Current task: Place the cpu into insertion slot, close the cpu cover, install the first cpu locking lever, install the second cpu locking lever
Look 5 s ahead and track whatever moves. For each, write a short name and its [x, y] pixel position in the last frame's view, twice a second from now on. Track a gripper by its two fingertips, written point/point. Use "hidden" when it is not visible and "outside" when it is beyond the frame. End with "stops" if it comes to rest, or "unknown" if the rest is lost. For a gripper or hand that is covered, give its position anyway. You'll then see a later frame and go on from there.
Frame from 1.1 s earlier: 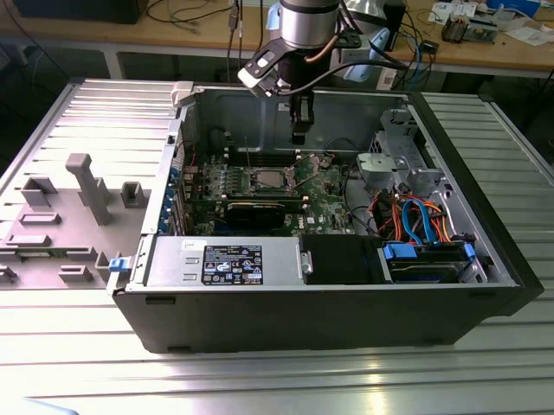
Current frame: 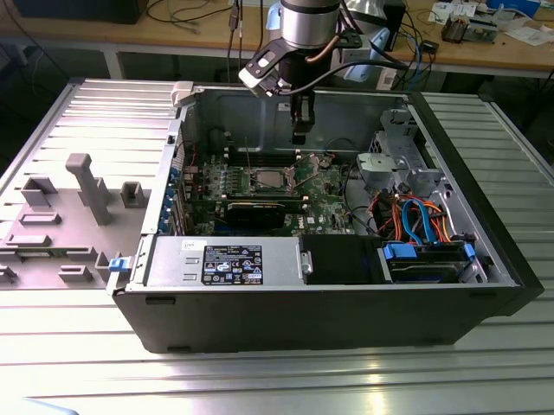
gripper: [298, 143]/[298, 142] [300, 143]/[300, 142] [304, 143]/[304, 142] [305, 143]/[305, 142] [306, 143]/[306, 143] [309, 143]/[309, 143] [311, 143]/[311, 143] [314, 143]/[314, 143] [314, 143]/[314, 143] [318, 143]/[318, 143] [322, 146]/[322, 146]

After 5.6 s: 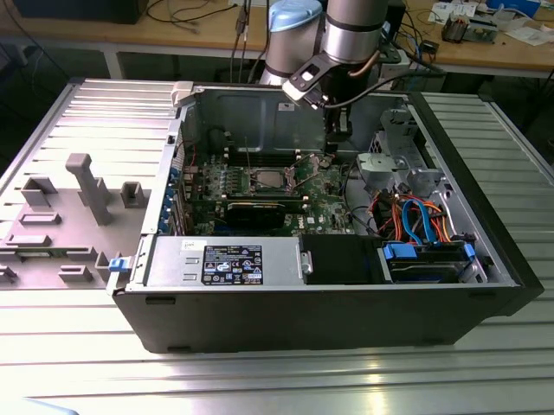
gripper: [329, 152]/[329, 152] [329, 154]/[329, 153] [329, 154]/[329, 154] [329, 154]/[329, 154] [329, 155]/[329, 154] [328, 160]/[328, 159] [325, 162]/[325, 162] [322, 162]/[322, 161] stops

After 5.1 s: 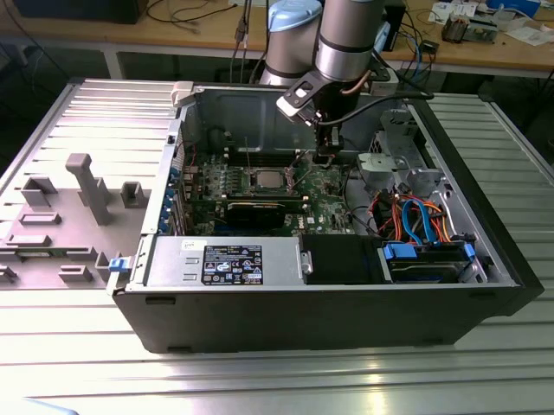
gripper: [320, 162]/[319, 161] [317, 162]/[316, 161] [314, 162]/[314, 161] [313, 162]/[312, 161] [311, 162]/[311, 161] [310, 161]/[310, 161] [308, 161]/[308, 161] stops

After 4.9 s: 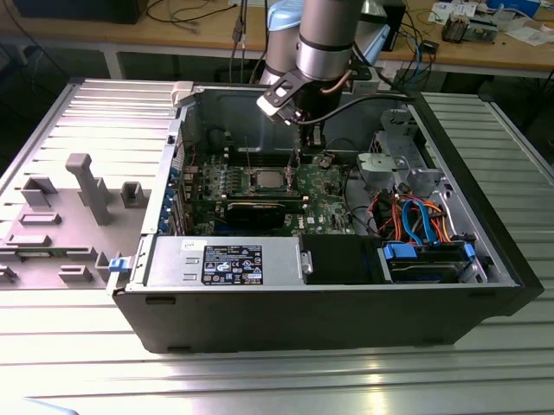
metal CPU socket cover: [293, 165] [293, 165] [292, 165] [292, 165] [291, 165] [283, 170] [271, 178] stops

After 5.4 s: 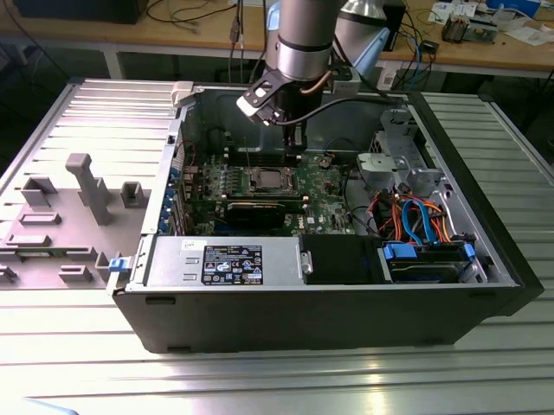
gripper: [287, 162]/[287, 162] [285, 162]/[285, 162] [285, 162]/[284, 162] [284, 162]/[284, 162] [280, 162]/[280, 162] [277, 165]/[277, 165] [271, 167]/[271, 167] [260, 170]/[260, 170] [258, 174]/[258, 174] stops

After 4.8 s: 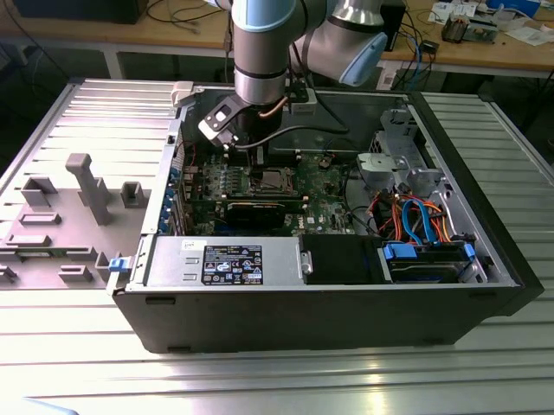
gripper: [257, 178]/[257, 177] [262, 177]/[262, 177] [268, 177]/[268, 177] [268, 177]/[268, 177] [268, 177]/[268, 177] [268, 177]/[268, 176] [268, 173]/[268, 173] stops

